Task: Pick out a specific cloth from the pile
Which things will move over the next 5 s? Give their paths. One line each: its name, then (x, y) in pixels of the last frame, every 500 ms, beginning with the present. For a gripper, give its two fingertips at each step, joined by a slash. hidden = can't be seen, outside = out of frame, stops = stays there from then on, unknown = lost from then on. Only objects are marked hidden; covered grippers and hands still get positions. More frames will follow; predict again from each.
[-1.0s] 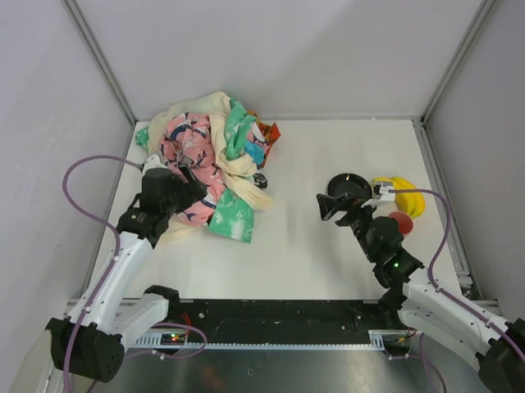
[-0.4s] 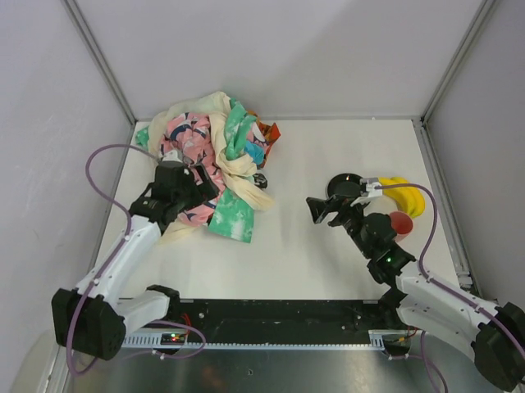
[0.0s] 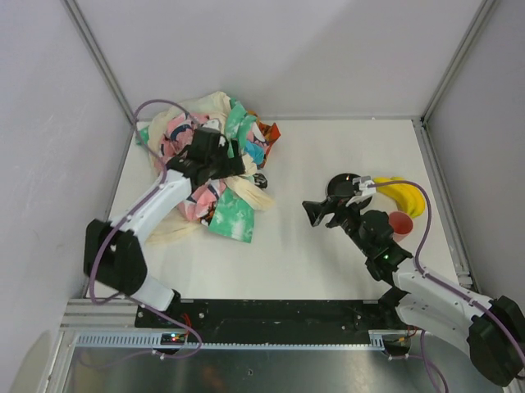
turquoise blue cloth: (254, 152) (252, 154) (237, 160) (198, 182) (201, 189) (203, 190) (205, 192) (205, 196) (204, 199) (205, 201) (207, 202)
pink patterned cloth: (190, 164) (186, 162) (179, 161) (164, 170) stops
cream cloth: (215, 151) (212, 154) (202, 159) (170, 174) stops
green tie-dye cloth: (231, 183) (230, 182) (218, 179) (181, 178) stops
orange and red patterned cloth: (264, 136) (264, 136) (257, 138) (232, 142) (239, 138) stops
black, orange and white camouflage cloth: (236, 190) (233, 190) (220, 188) (183, 176) (181, 176) stops
left gripper: (235, 142)/(244, 171) (240, 156)/(241, 175) (215, 156)/(210, 170) (153, 161)/(145, 170) (153, 162)/(145, 171) (155, 163)/(145, 172) (156, 164)/(146, 174) stops
right gripper: (313, 225)/(328, 226) (308, 219)/(324, 219) (283, 193)/(298, 193) (222, 167)/(235, 171) (214, 204)/(229, 200) (202, 192)/(214, 188) (191, 184)/(203, 181) (191, 195)/(203, 192) (190, 202)/(203, 198) (191, 199)/(202, 196) (200, 194)/(207, 195)

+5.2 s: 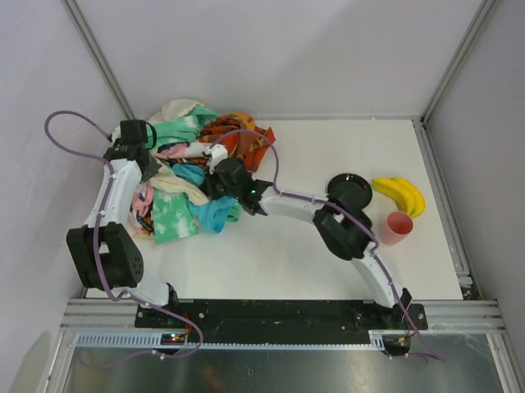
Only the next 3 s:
turquoise blue cloth: (208, 202) (270, 167) (336, 136) (360, 140) (363, 148) stops
pink patterned cloth: (163, 172) (154, 170) (138, 167) (135, 166) (139, 167) (143, 168) (144, 170)
cream cloth: (174, 174) (179, 173) (190, 163) (200, 165) (200, 170) (196, 163) (194, 156)
green tie-dye cloth: (182, 180) (187, 185) (195, 193) (209, 193) (222, 182) (224, 172) (225, 170)
black, orange and white camouflage cloth: (179, 178) (184, 183) (192, 191) (192, 195) (187, 196) (186, 194) (184, 191)
left gripper: (159, 166)/(148, 177) (173, 156)/(167, 171) (204, 136)/(208, 159) (227, 128)/(230, 153) (229, 135)/(232, 161) (216, 150)/(227, 183) (203, 164)/(220, 196)
right gripper: (205, 192)/(210, 196) (282, 158)/(285, 164) (342, 131)/(344, 137) (364, 130)/(367, 136) (366, 132)/(373, 139) (360, 162)/(373, 170) (349, 219)/(364, 225)

